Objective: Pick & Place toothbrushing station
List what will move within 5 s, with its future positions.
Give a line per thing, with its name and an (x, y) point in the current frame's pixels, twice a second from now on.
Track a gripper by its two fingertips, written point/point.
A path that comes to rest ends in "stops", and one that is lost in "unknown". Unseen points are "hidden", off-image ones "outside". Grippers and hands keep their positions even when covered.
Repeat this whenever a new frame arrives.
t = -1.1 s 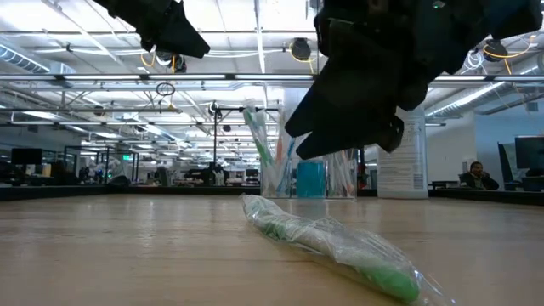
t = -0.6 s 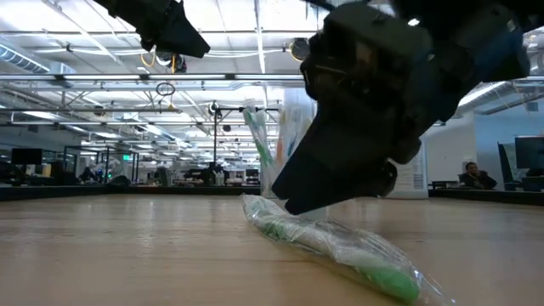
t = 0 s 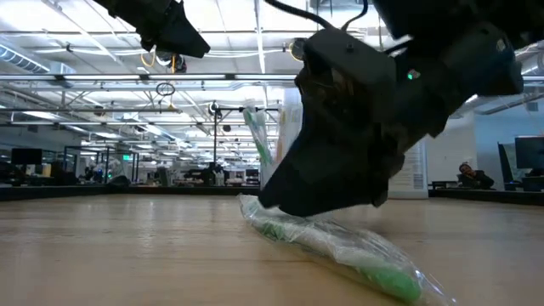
green toothbrush in clear wrapper: (340, 247) (343, 241) (340, 201) (333, 131) (333, 96) (343, 120) (342, 130) (339, 138) (341, 147) (344, 151) (345, 152)
robot's left gripper: (205, 55)/(210, 50) (205, 55)/(210, 50) (206, 54)/(210, 50) (221, 20)/(225, 9) (221, 19)/(225, 8) (222, 14)/(226, 2) (222, 11)/outside (224, 18)/(228, 8) (214, 8)/outside (187, 16)/(191, 3) (173, 7)/outside
robot's right gripper: (266, 197)/(280, 211) (266, 225)/(267, 225) (272, 170)/(272, 170) (313, 36)/(313, 36) (325, 62)/(325, 62) (336, 91)/(336, 91) (332, 90)/(332, 90) (330, 99)/(330, 99) (337, 120)/(337, 120) (345, 131)/(345, 131) (345, 133)/(347, 132)

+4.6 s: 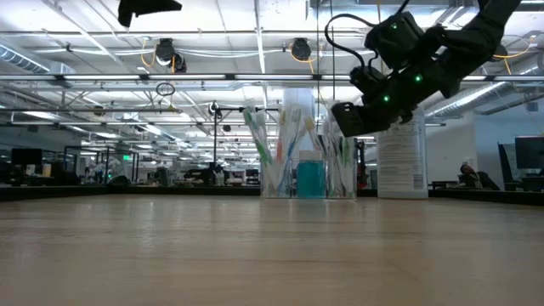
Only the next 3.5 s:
robot's left gripper: (184, 9)/outside (170, 6)/outside (150, 9)/outside (147, 15)/(151, 2) (132, 17)/(136, 4) (120, 28)/(123, 16) (108, 28)/(109, 16) (125, 23)/(114, 9)
robot's right gripper: (347, 133)/(347, 133) (343, 129)/(347, 128) (348, 72)/(353, 71) (360, 18)/(362, 23) outside outside outside outside/(485, 3)

